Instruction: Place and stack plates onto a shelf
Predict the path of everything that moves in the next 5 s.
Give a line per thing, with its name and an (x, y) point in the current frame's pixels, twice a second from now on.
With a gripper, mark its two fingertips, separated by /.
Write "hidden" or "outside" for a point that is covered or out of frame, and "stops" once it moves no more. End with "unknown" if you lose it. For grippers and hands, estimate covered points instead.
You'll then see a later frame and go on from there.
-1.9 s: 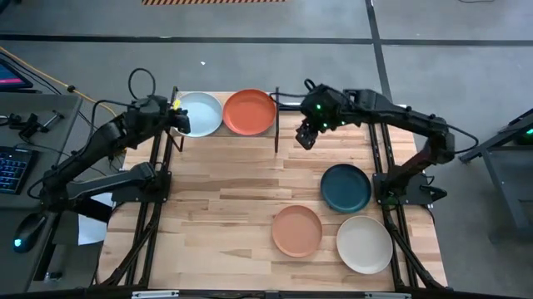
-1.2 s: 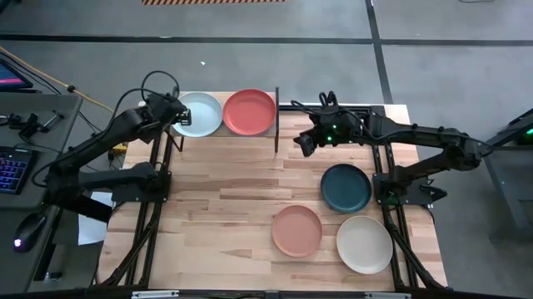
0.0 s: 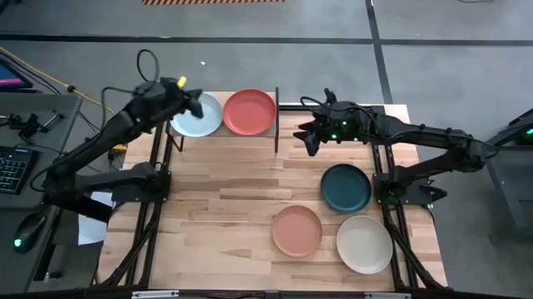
dark teal plate: (346, 188) (346, 188) (346, 188) (346, 188) (346, 188) (346, 188) (345, 188) (344, 187) (341, 187) (335, 185) (321, 179)
robot's left gripper: (202, 91)/(202, 91) (211, 110)/(211, 110) (214, 106)/(214, 106) (213, 103)/(214, 106) (213, 104)/(215, 109) (213, 105)/(216, 110) (213, 105)/(215, 110) (213, 104)/(215, 109) (213, 103)/(215, 108) (207, 96)/(209, 102) (188, 86)/(191, 92)
robot's right gripper: (294, 134)/(298, 128) (297, 131)/(301, 125) (297, 130)/(301, 124) (299, 136)/(303, 130) (332, 178)/(340, 175) (351, 211)/(361, 211) (359, 207)/(369, 209) (358, 204)/(368, 206) (358, 199)/(366, 202) (359, 193)/(359, 193) (347, 178)/(347, 178)

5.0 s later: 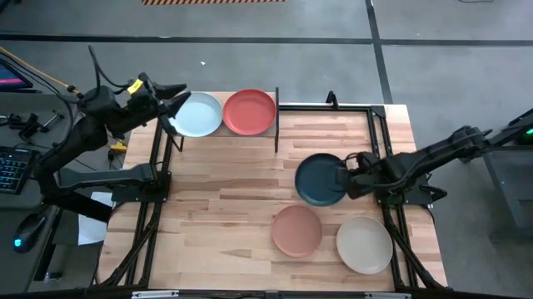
dark teal plate: (321, 179) (289, 176) (240, 132) (204, 116) (195, 118) stops
robot's left gripper: (188, 86)/(191, 92) (192, 88)/(195, 93) (192, 75)/(194, 80) (198, 74)/(200, 79) (198, 73)/(199, 78) (194, 70)/(196, 75) (182, 66)/(185, 72) (192, 83)/(195, 89) (196, 112)/(198, 117) (198, 139)/(198, 139) (192, 144)/(192, 144)
robot's right gripper: (347, 178)/(347, 178) (320, 169)/(320, 169) (265, 120)/(265, 120) (225, 106)/(225, 106) (217, 110)/(217, 110) (214, 111)/(216, 111) (213, 101)/(220, 99) (241, 89)/(248, 82) (284, 98)/(290, 90) (313, 121)/(321, 117) (314, 122)/(321, 119)

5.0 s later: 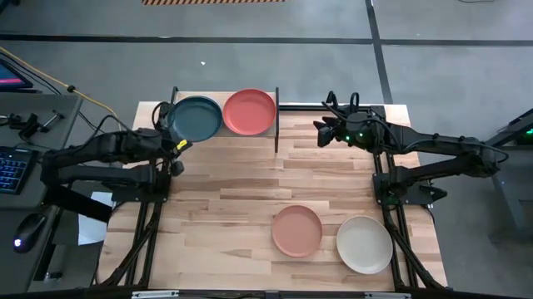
robot's left gripper: (192, 144)/(192, 144) (197, 147)/(197, 147) (194, 147)/(194, 147) (197, 141)/(197, 141) (196, 143)/(196, 143) (197, 142)/(197, 142) (219, 124)/(219, 124) (233, 123)/(233, 123) (231, 119)/(231, 120) (231, 119)/(232, 122) (231, 122)/(232, 125)
robot's right gripper: (314, 122)/(321, 119) (314, 121)/(322, 118) (314, 121)/(322, 118) (315, 123)/(322, 119) (315, 124)/(323, 120) (315, 124)/(323, 120) (317, 126)/(323, 121) (316, 131)/(322, 125) (310, 189)/(313, 182) (310, 213)/(315, 206) (310, 218)/(316, 211)

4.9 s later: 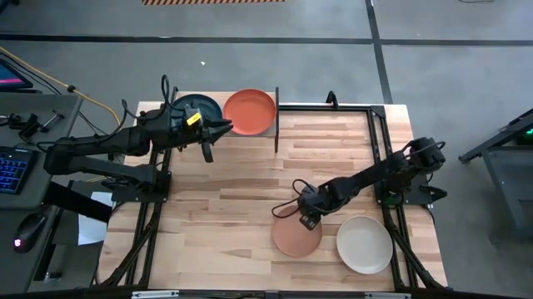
pink plate: (297, 231) (300, 233) (300, 233) (301, 234) (301, 234) (301, 234) (301, 234) (293, 218) (262, 167) (249, 115) (249, 110)
robot's left gripper: (231, 122)/(232, 125) (231, 121)/(232, 125) (226, 110)/(227, 113) (225, 109)/(227, 112) (225, 109)/(227, 112) (225, 109)/(227, 112) (225, 110)/(227, 113) (206, 101)/(208, 104) (194, 94)/(196, 97) stops
robot's right gripper: (310, 217)/(316, 210) (314, 216)/(315, 215) (312, 186)/(312, 186) (312, 193)/(312, 193) (316, 221)/(321, 216) (313, 222)/(319, 216) (316, 218)/(316, 218) (310, 201)/(310, 201) (283, 153)/(283, 153) (268, 96)/(268, 96) (270, 101)/(270, 101)

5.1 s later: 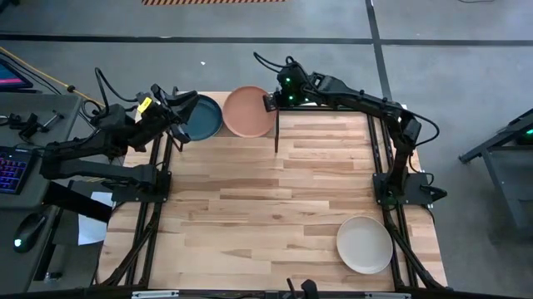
off-white plate: (365, 244) (365, 244) (365, 244) (365, 244) (365, 244) (365, 244) (365, 246) (365, 247) (358, 247) (314, 231) (242, 150)
robot's left gripper: (197, 92)/(198, 95) (197, 93)/(199, 96) (200, 97)/(202, 100) (226, 129)/(226, 131) (228, 128)/(229, 130) (228, 128)/(229, 131) (228, 127)/(229, 130) (228, 127)/(229, 129) (227, 126)/(228, 129) (196, 102)/(197, 104) (180, 93)/(181, 95)
robot's right gripper: (271, 102)/(271, 102) (266, 95)/(271, 94) (284, 107)/(290, 102) (298, 141)/(302, 134) (314, 157)/(316, 151) (343, 207)/(343, 199) (356, 225)/(357, 217) (358, 223)/(358, 215) (357, 224)/(357, 223) (327, 217)/(327, 217) (261, 128)/(261, 128)

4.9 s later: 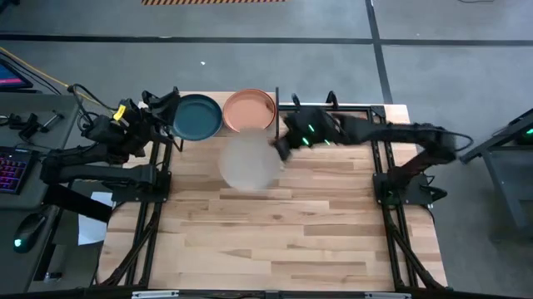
off-white plate: (250, 159) (208, 111) (197, 108) (197, 114) (198, 118) stops
robot's left gripper: (179, 92)/(180, 95) (180, 93)/(181, 95) (180, 92)/(181, 95) (180, 92)/(181, 95) (183, 93)/(184, 95) (213, 107)/(214, 108) (229, 111)/(229, 111) (238, 119)/(238, 119) (240, 137)/(240, 137) (229, 154)/(229, 154) (217, 156)/(217, 156)
robot's right gripper: (272, 145)/(272, 145) (234, 105)/(234, 105) (220, 106)/(220, 106) (215, 104)/(220, 105) (228, 105)/(234, 100) (261, 98)/(266, 90) (287, 101)/(292, 91) (315, 130)/(317, 121) (318, 137)/(319, 128) stops

